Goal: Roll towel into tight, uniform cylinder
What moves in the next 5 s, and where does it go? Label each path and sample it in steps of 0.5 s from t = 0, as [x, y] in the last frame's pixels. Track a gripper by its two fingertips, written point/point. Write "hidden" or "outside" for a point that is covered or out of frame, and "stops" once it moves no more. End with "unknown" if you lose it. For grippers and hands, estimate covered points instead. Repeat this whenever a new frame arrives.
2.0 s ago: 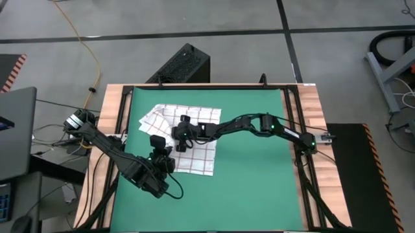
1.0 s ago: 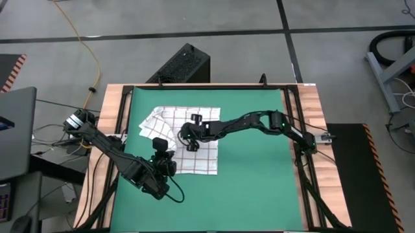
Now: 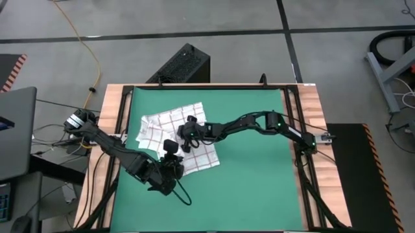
white checked towel: [178, 138] [178, 138] [180, 140] [181, 141] [182, 140] [184, 140] [185, 140] [186, 140] [187, 140] stops
robot's left gripper: [184, 158]/[184, 158] [186, 155]/[186, 155] [195, 155]/[195, 155] [201, 158]/[201, 158] [199, 159]/[199, 159] [197, 159]/[197, 159] [200, 160]/[200, 160] [210, 162]/[210, 162] [207, 158]/[207, 158] [212, 157]/[212, 158] [211, 156]/[209, 161]
robot's right gripper: [177, 134]/[177, 134] [196, 134]/[196, 134] [201, 143]/[201, 143] [200, 144]/[200, 144] [206, 141]/[206, 141] [212, 149]/[212, 149] [208, 153]/[208, 153] [207, 154]/[207, 153] [209, 151]/[209, 150] [216, 152]/[216, 150] [217, 158]/[218, 153]

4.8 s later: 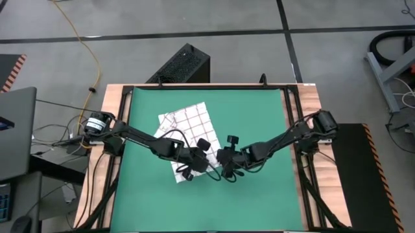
robot's left gripper: [210, 160]/[208, 163] [202, 153]/[200, 158] [196, 154]/[195, 159] [195, 154]/[194, 159] [194, 153]/[193, 158] [193, 153]/[192, 158] [193, 153]/[192, 158] [191, 170]/[191, 173] [191, 183]/[191, 183] [193, 182]/[193, 182] [189, 179]/[189, 179]
robot's right gripper: [217, 156]/[218, 153] [213, 165]/[213, 161] [213, 173]/[214, 168] [217, 176]/[218, 172] [215, 171]/[217, 168] [212, 171]/[216, 163] [212, 167]/[214, 164] [210, 164]/[210, 163] [208, 153]/[208, 153] stops

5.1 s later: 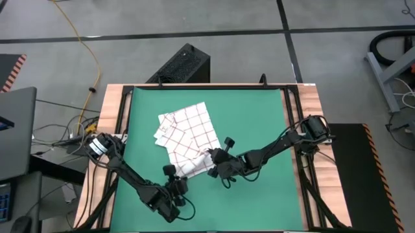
robot's right gripper: [207, 151]/[207, 151] [217, 151]/[217, 151] [220, 159]/[220, 159] [222, 163]/[223, 162] [225, 168]/[227, 164] [225, 167]/[226, 163] [222, 166]/[223, 160] [222, 167]/[222, 161] [220, 167]/[220, 161] [221, 163]/[221, 163] [227, 168]/[227, 168]

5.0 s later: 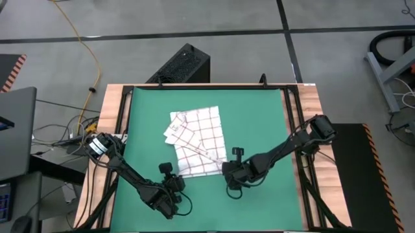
white checked towel: [198, 142] [201, 146] [205, 149] [208, 152] stops
robot's left gripper: [182, 176]/[182, 176] [182, 175]/[182, 175] [182, 176]/[182, 176] [183, 176]/[183, 176] [180, 180]/[180, 180] [183, 178]/[183, 178] [193, 177]/[193, 177] [193, 178]/[193, 178] [189, 182]/[189, 182] stops
robot's right gripper: [227, 168]/[227, 168] [226, 176]/[226, 176] [229, 184]/[229, 184] [228, 192]/[228, 192] [229, 192]/[228, 191] [228, 191]/[228, 191] [228, 191]/[228, 191] [228, 191]/[228, 191] [231, 191]/[231, 187] [223, 181]/[224, 173] [216, 176]/[217, 169]

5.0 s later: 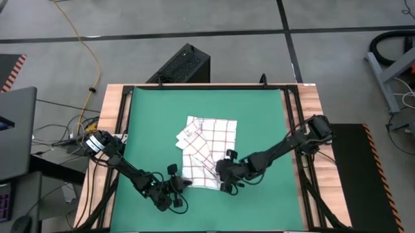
robot's right gripper: [216, 176]/[217, 169] [213, 176]/[214, 168] [213, 176]/[214, 169] [212, 176]/[214, 168] [213, 175]/[214, 168] [213, 177]/[214, 171] [213, 175]/[213, 174] [218, 174]/[218, 174] [223, 175]/[223, 175] [224, 179]/[225, 177] [227, 183]/[228, 180]

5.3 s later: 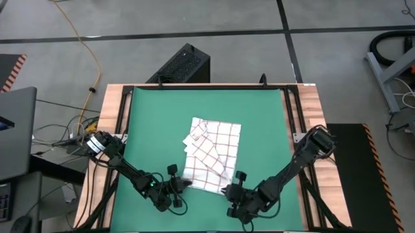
robot's left gripper: [189, 182]/[189, 182] [189, 182]/[189, 182] [189, 182]/[189, 182] [189, 182]/[189, 182] [189, 182]/[189, 182] [189, 182]/[189, 182] [189, 183]/[189, 183] [182, 187]/[182, 188] [187, 184]/[185, 190] [188, 176]/[187, 184] [186, 178]/[186, 179]
robot's right gripper: [220, 191]/[221, 189] [225, 194]/[225, 193] [225, 191]/[226, 189] [221, 200]/[221, 189] [223, 200]/[222, 190] [229, 189]/[231, 180] [230, 183]/[230, 182] [229, 184]/[229, 183] stops

